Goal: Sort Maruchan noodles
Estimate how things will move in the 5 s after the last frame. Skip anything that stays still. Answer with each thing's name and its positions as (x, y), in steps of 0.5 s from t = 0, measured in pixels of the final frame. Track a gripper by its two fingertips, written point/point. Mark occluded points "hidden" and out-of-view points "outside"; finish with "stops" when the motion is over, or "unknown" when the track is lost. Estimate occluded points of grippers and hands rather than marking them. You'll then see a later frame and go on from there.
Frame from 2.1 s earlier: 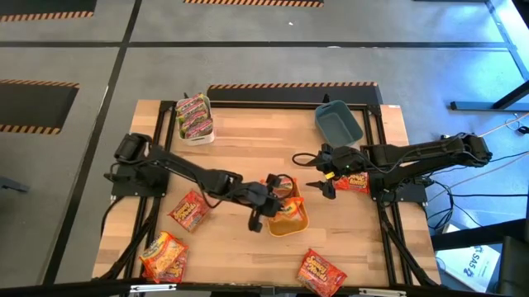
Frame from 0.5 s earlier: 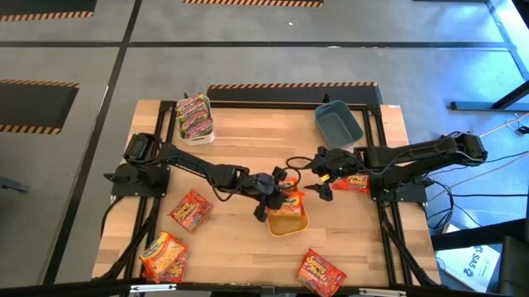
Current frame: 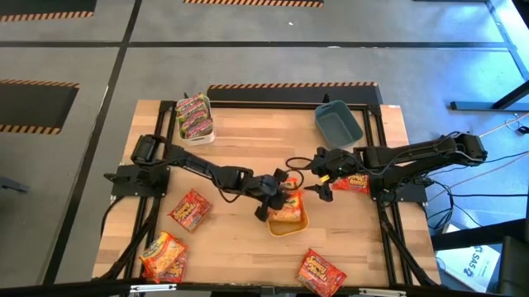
orange noodle packet: (285, 206) (285, 205) (287, 199) (287, 199) (287, 197) (288, 195) (288, 195) (288, 196) (291, 198) stops
robot's left gripper: (289, 200)/(289, 201) (289, 196)/(288, 198) (290, 192)/(290, 192) (292, 191)/(292, 191) (293, 198)/(293, 198) (293, 201)/(292, 202) (287, 200)/(287, 201) (290, 197)/(289, 201) (284, 196)/(283, 202) (266, 206)/(265, 213) (264, 192)/(265, 198)
robot's right gripper: (304, 188)/(304, 171) (303, 188)/(302, 170) (304, 198)/(302, 180) (292, 210)/(291, 207) (291, 206)/(291, 205) (294, 205)/(294, 205) (294, 206)/(294, 205) (294, 205)/(293, 202) (296, 207)/(293, 196) (313, 203)/(312, 193) (313, 202)/(313, 195)

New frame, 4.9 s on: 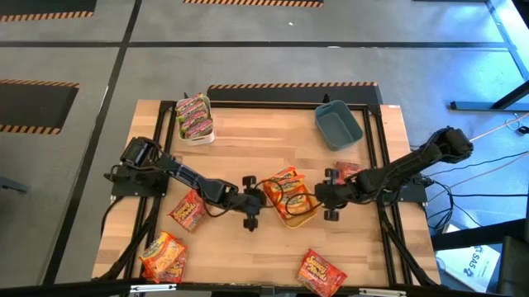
robot's left gripper: (265, 199)/(265, 205) (259, 175)/(261, 181) (258, 194)/(259, 201) (263, 199)/(263, 206) (265, 200)/(265, 207) (265, 200)/(265, 207) (265, 200)/(265, 207) (265, 200)/(265, 206) (265, 200)/(265, 206) (265, 200)/(265, 207) (276, 198)/(276, 206)
robot's right gripper: (316, 201)/(317, 193) (302, 197)/(303, 189) (304, 197)/(304, 189) (290, 204)/(291, 189) (287, 218)/(285, 202) (287, 207)/(288, 193) (288, 204)/(288, 199) (288, 194)/(288, 194) (291, 183)/(291, 183) stops

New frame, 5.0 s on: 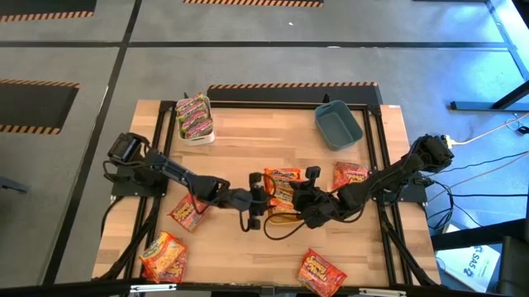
orange noodle packet: (284, 199) (284, 199) (284, 199) (283, 200) (283, 202) (282, 203) (281, 205) (281, 206) (280, 198) (280, 186) (283, 183)
robot's left gripper: (276, 198)/(276, 206) (278, 201)/(278, 208) (283, 204)/(282, 211) (277, 205)/(277, 212) (276, 206)/(275, 213) (276, 211)/(275, 218) (274, 216)/(272, 223) (275, 214)/(273, 221) (274, 210)/(273, 217) (278, 207)/(277, 214) (276, 190)/(277, 197)
robot's right gripper: (290, 183)/(290, 183) (290, 183)/(290, 183) (290, 184)/(290, 184) (287, 197)/(288, 187) (290, 203)/(292, 189) (290, 205)/(292, 191) (287, 202)/(289, 189) (287, 201)/(287, 199) (286, 191)/(286, 191) (287, 182)/(287, 182) (286, 191)/(286, 191)

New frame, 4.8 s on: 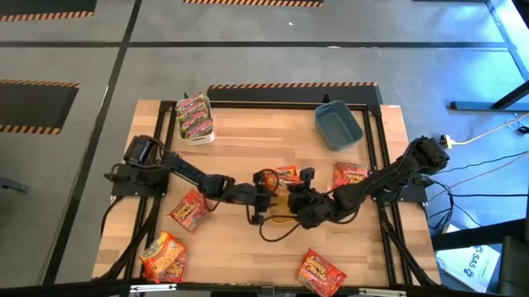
red noodle packet: (190, 210) (190, 210) (190, 210) (190, 210) (190, 210) (190, 210) (190, 210) (190, 210) (196, 209) (210, 210) (213, 212)
robot's left gripper: (278, 197)/(278, 204) (274, 188)/(275, 194) (267, 192)/(267, 198) (266, 193)/(266, 200) (271, 195)/(271, 205) (244, 193)/(245, 204) (204, 203)/(207, 212) (192, 207)/(197, 215) (193, 212)/(198, 219) (211, 210)/(213, 219) (208, 211)/(210, 220)
robot's right gripper: (287, 185)/(287, 185) (287, 190)/(287, 190) (288, 188)/(288, 183) (293, 192)/(293, 180) (303, 197)/(304, 185) (309, 198)/(311, 186) (307, 208)/(307, 195) (307, 211)/(307, 198) (307, 211)/(307, 198) (312, 213)/(311, 200) (313, 215)/(311, 202)

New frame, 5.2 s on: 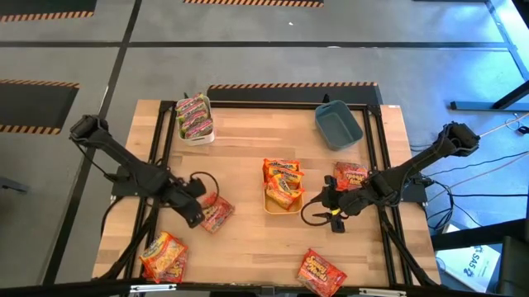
robot's left gripper: (197, 205)/(201, 212) (193, 206)/(197, 213) (188, 237)/(192, 244) (161, 250)/(167, 257) (164, 231)/(170, 237) (161, 240)/(165, 245) (170, 240)/(170, 240) (180, 235)/(180, 235) (186, 237)/(187, 239) (199, 223)/(201, 231) (225, 228)/(224, 237)

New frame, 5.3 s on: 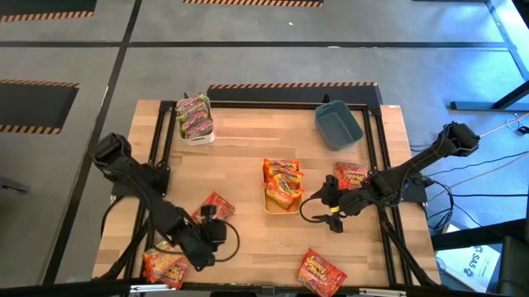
orange noodle packet: (165, 257) (165, 257) (165, 257) (164, 256) (164, 255) (163, 251) (166, 243) (203, 221) (238, 209) (257, 207) (264, 213)
red noodle packet: (168, 270) (168, 270) (168, 270) (166, 269) (164, 267) (164, 263) (166, 259) hidden (167, 257) stops
robot's left gripper: (225, 232)/(224, 242) (210, 230)/(212, 240) (211, 222)/(214, 235) (167, 251)/(175, 262) (165, 255)/(172, 266) (167, 250)/(171, 257) (169, 246)/(169, 246) (202, 225)/(202, 225) (237, 214)/(237, 214) (258, 212)/(258, 213) (264, 217)/(264, 217)
robot's right gripper: (312, 217)/(312, 198) (312, 217)/(312, 198) (313, 218)/(312, 199) (312, 216)/(311, 197) (311, 215)/(311, 196) (311, 213)/(311, 194) (311, 213)/(311, 194) (308, 212)/(309, 193) (296, 219)/(295, 200) (276, 219)/(276, 199) (271, 217)/(271, 200)

